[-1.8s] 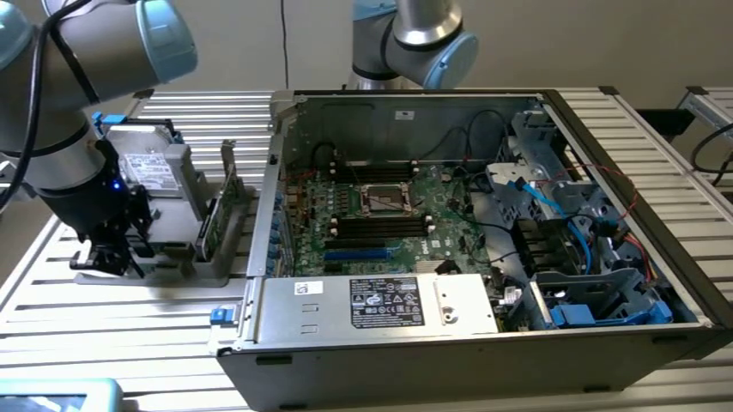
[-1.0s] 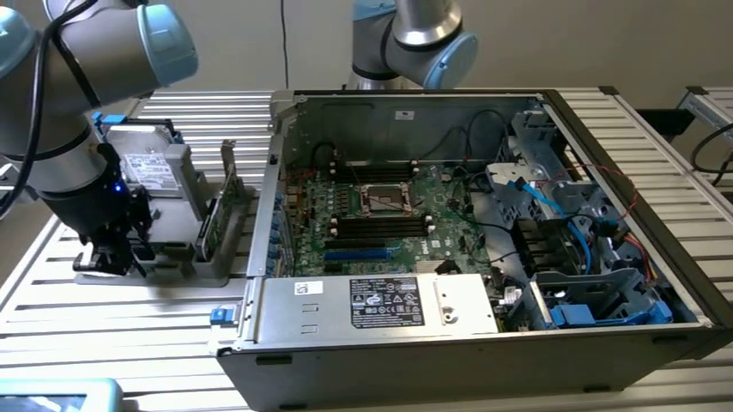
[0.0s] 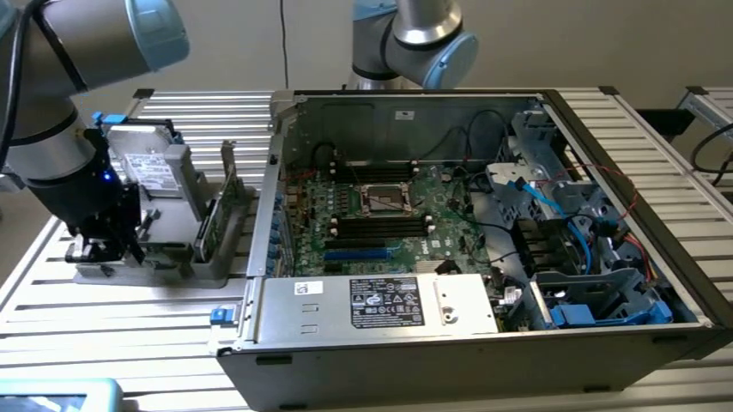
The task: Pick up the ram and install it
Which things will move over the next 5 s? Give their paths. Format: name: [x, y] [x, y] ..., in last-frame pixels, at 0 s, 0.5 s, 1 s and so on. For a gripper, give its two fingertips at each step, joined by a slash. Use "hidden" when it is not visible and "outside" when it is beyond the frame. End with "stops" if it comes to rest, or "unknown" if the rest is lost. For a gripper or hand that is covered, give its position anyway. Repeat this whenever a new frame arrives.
green RAM stick: [126, 259] [118, 250] [110, 241] [103, 232] [95, 223] [88, 213] [80, 204] [83, 190] [85, 177] [90, 163] [97, 149]
gripper: [136, 261]/[135, 263] [128, 252]/[127, 255] [120, 242]/[119, 245] [112, 232]/[110, 234] [106, 223]/[104, 225] [96, 212]/[95, 215] [93, 202]/[92, 204] [97, 191]/[95, 193] [101, 177]/[99, 179] [107, 161]/[105, 164] [116, 149]/[115, 151]

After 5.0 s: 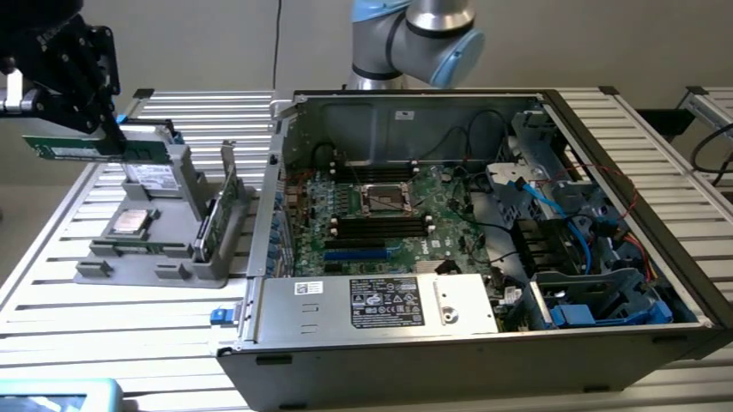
green RAM stick: [97, 149] [107, 142] [119, 132] [134, 121] [151, 109] [176, 104] [204, 101] [233, 100] [260, 100] [286, 99] [313, 98]
gripper: [116, 149]/[115, 151] [126, 142]/[124, 144] [138, 133]/[136, 135] [152, 121]/[150, 123] [172, 108]/[170, 111] [196, 103]/[195, 105] [224, 100]/[224, 103] [254, 99]/[253, 102] [280, 99]/[279, 101] [306, 98]/[306, 101] [332, 98]/[332, 100]

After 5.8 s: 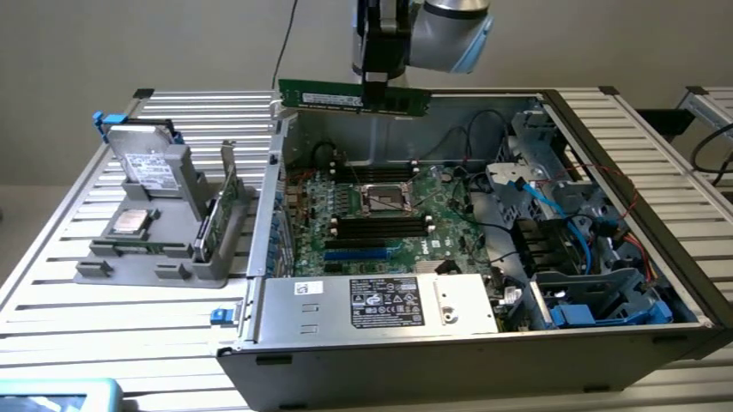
green RAM stick: [355, 97] [381, 97] [394, 97] [402, 97] [400, 97] [400, 97] [398, 97] [397, 98] [396, 100] [395, 104] [394, 109]
gripper: [372, 97]/[373, 99] [398, 97]/[398, 99] [418, 98]/[418, 100] [418, 97]/[418, 99] [415, 97]/[416, 99] [414, 96]/[415, 98] [413, 96]/[413, 98] [411, 97]/[412, 99] [410, 98]/[410, 100] [409, 104]/[409, 106] [408, 108]/[408, 109]

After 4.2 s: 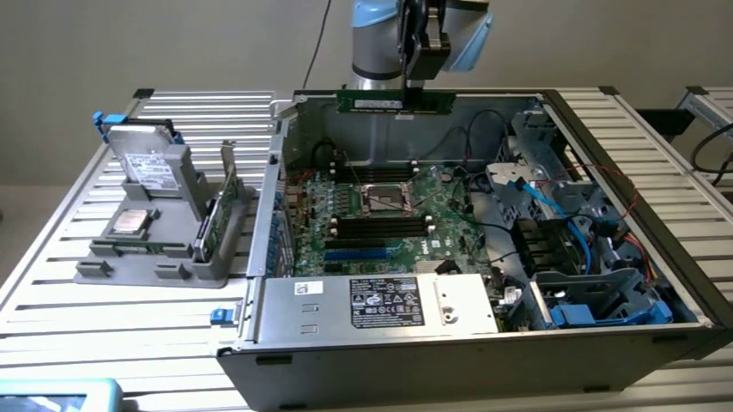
green RAM stick: [395, 102] [394, 106] [394, 110] [393, 113] [393, 117] [393, 121] [393, 123] [393, 125] [393, 130] [393, 136] [393, 140]
gripper: [409, 100]/[410, 102] [408, 106]/[409, 108] [407, 109]/[408, 111] [406, 112]/[407, 114] [405, 115]/[406, 117] [405, 119]/[406, 120] [405, 121]/[406, 122] [405, 123]/[406, 125] [405, 128]/[406, 130] [405, 134]/[405, 136] [405, 139]/[405, 140]

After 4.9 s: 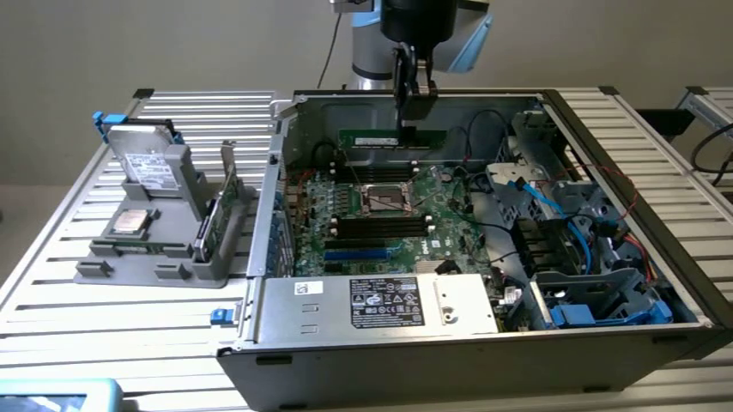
green RAM stick: [393, 140] [392, 143] [392, 147] [392, 151] [392, 154] [391, 159] [390, 163] [389, 168] [389, 173] [388, 177] [388, 180]
gripper: [404, 138]/[405, 140] [405, 142]/[405, 143] [405, 146]/[405, 148] [405, 148]/[405, 150] [404, 151]/[405, 153] [404, 157]/[404, 158] [404, 161]/[404, 163] [403, 166]/[404, 167] [402, 171]/[403, 173] [401, 176]/[402, 177] [401, 179]/[402, 181]

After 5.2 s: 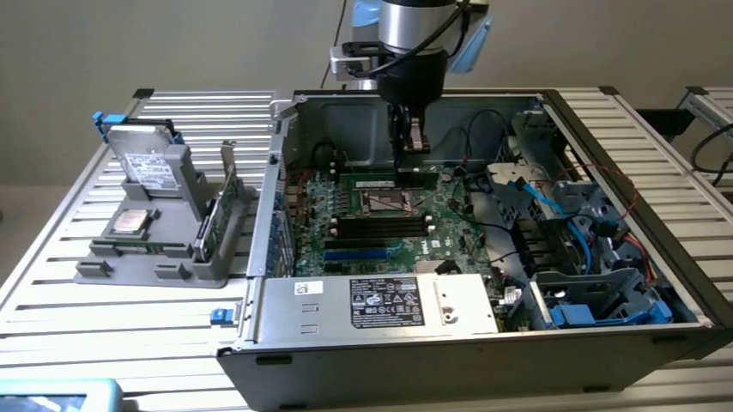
green RAM stick: [388, 182] [388, 186] [387, 188] [387, 191] [387, 194] [387, 196] [387, 197] [386, 199] stops
gripper: [401, 180]/[401, 182] [400, 184]/[401, 186] [399, 187]/[399, 189] [399, 189]/[400, 191] [399, 192]/[399, 194] [399, 194]/[399, 196] [398, 195]/[399, 196] [398, 196]/[398, 198] stops

